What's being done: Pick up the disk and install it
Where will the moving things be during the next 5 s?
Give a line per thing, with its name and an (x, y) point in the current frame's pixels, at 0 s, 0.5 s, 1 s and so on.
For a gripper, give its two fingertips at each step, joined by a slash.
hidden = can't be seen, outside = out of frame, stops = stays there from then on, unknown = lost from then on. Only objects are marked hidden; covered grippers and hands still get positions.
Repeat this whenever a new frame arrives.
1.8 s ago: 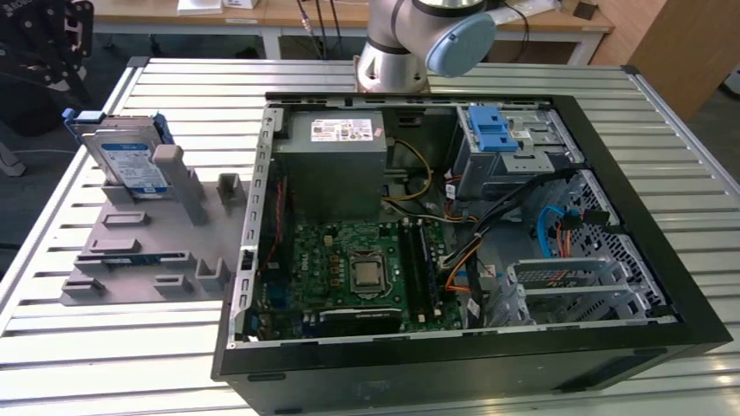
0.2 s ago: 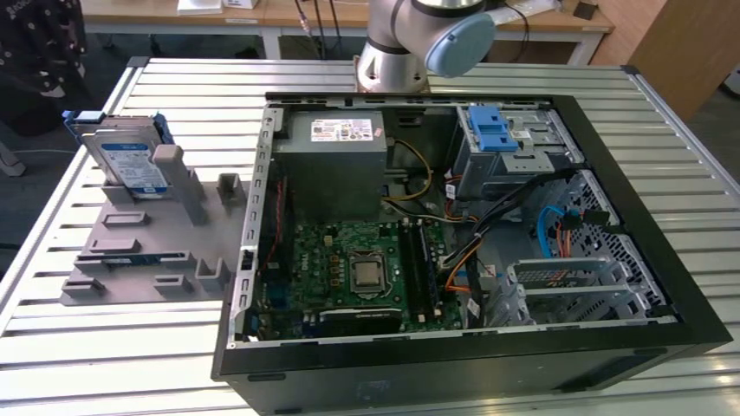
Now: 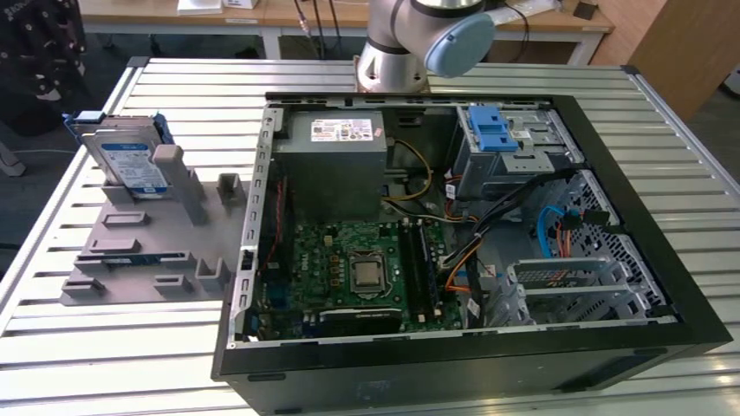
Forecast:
gripper: (84, 103)/(74, 113) (86, 101)/(71, 121) (91, 96)/(70, 126) (93, 99)/(73, 128) (94, 101)/(75, 130) (95, 102)/(75, 131) (95, 102)/(76, 132) stops

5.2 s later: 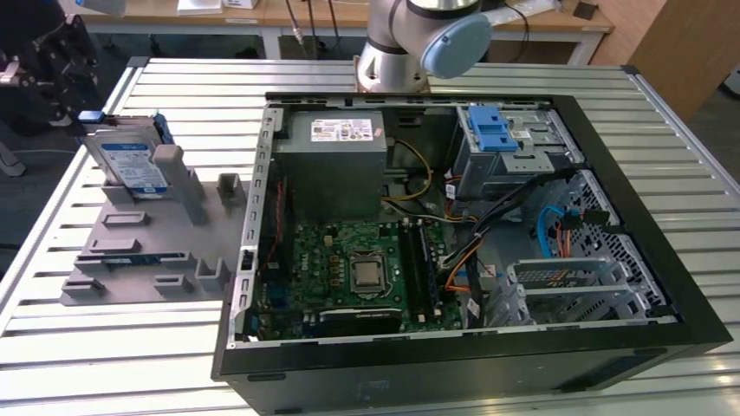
gripper: (98, 109)/(81, 138) (100, 111)/(84, 140) (103, 114)/(88, 142) (105, 123)/(93, 144) (107, 126)/(96, 148) (108, 128)/(97, 149) (108, 129)/(97, 151) (109, 130)/(97, 152) (109, 132)/(98, 153) stops

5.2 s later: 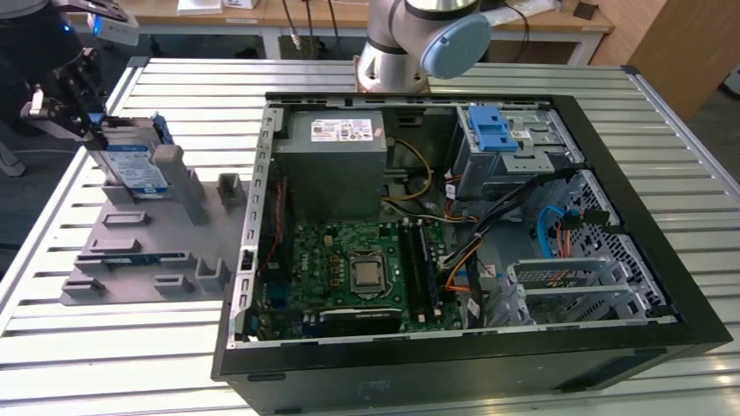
hard disk in blue caddy: (131, 156) (130, 155) (129, 153) (129, 152) (128, 150) (127, 149) (127, 147) (125, 145) (123, 142) (121, 138) (119, 136)
gripper: (108, 137)/(100, 151) (107, 136)/(100, 150) (106, 134)/(99, 148) (104, 132)/(97, 146) (102, 128)/(95, 143) (102, 128)/(94, 142) (101, 127)/(94, 141) (100, 124)/(92, 138) (97, 119)/(89, 134) (94, 116)/(86, 130) (93, 113)/(84, 127)

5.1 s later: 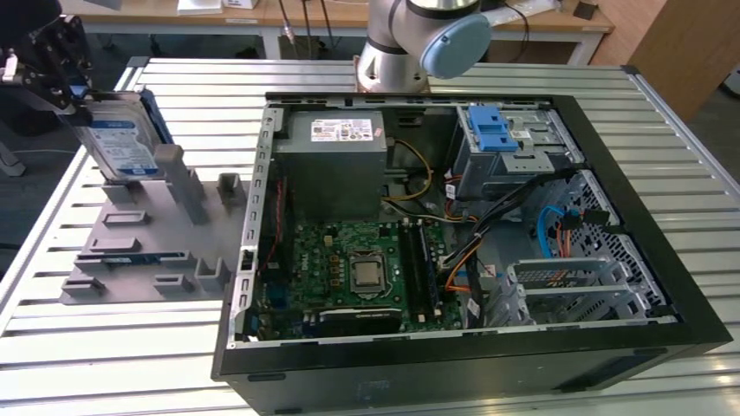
hard disk in blue caddy: (119, 135) (117, 132) (116, 129) (114, 126) (113, 124) (111, 121) (110, 119) (108, 116) (107, 113) (105, 110) (104, 107)
gripper: (92, 112)/(84, 127) (90, 110)/(82, 124) (88, 106)/(80, 121) (87, 103)/(78, 118) (85, 100)/(76, 115) (83, 98)/(74, 112) (81, 94)/(72, 108) (79, 91)/(69, 105) (77, 88)/(67, 102) (75, 85)/(65, 100) (73, 83)/(64, 97)

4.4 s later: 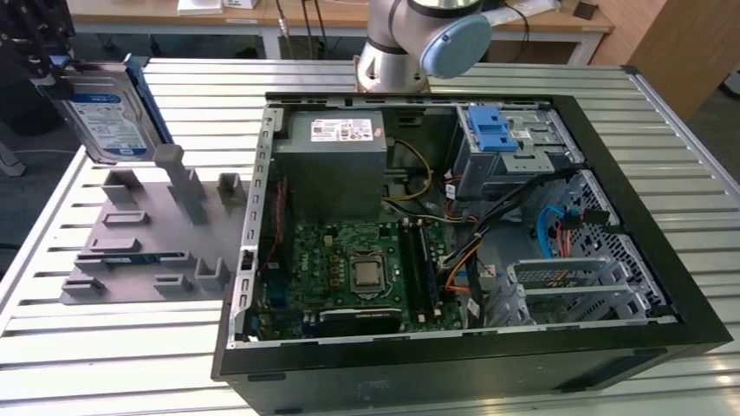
hard disk in blue caddy: (105, 111) (104, 108) (102, 105) (101, 102) (98, 99) (97, 96) (95, 93) (94, 90) (91, 86) (89, 82) (87, 78)
gripper: (75, 86)/(66, 100) (74, 83)/(64, 97) (72, 81)/(62, 95) (69, 76)/(59, 90) (67, 72)/(56, 86) (65, 69)/(54, 83) (63, 66)/(52, 80) (60, 63)/(50, 77) (58, 59)/(47, 73) (55, 54)/(44, 68) (52, 49)/(40, 63)

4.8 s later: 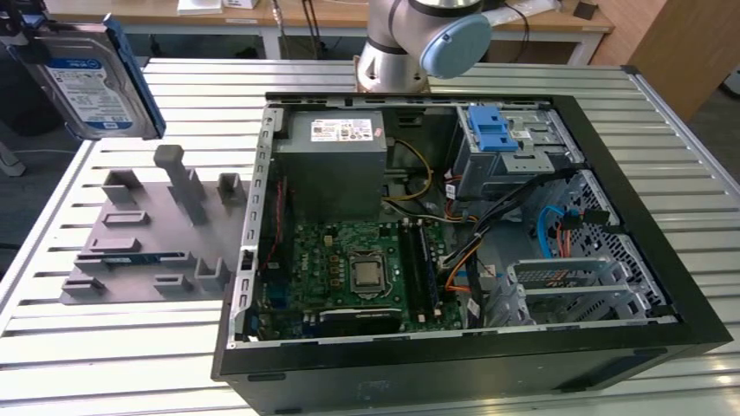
hard disk in blue caddy: (88, 80) (85, 74) (81, 69) (78, 63) (75, 58) (71, 51) (68, 45) (64, 39) (60, 32) (57, 27) (53, 22)
gripper: (53, 51)/(42, 65) (50, 46)/(38, 59) (45, 39)/(34, 53) (42, 34)/(30, 48) (38, 28)/(26, 42) (34, 21)/(21, 34) (29, 13)/(15, 26) (24, 6)/(10, 19) outside/(6, 13) outside/(1, 5) outside

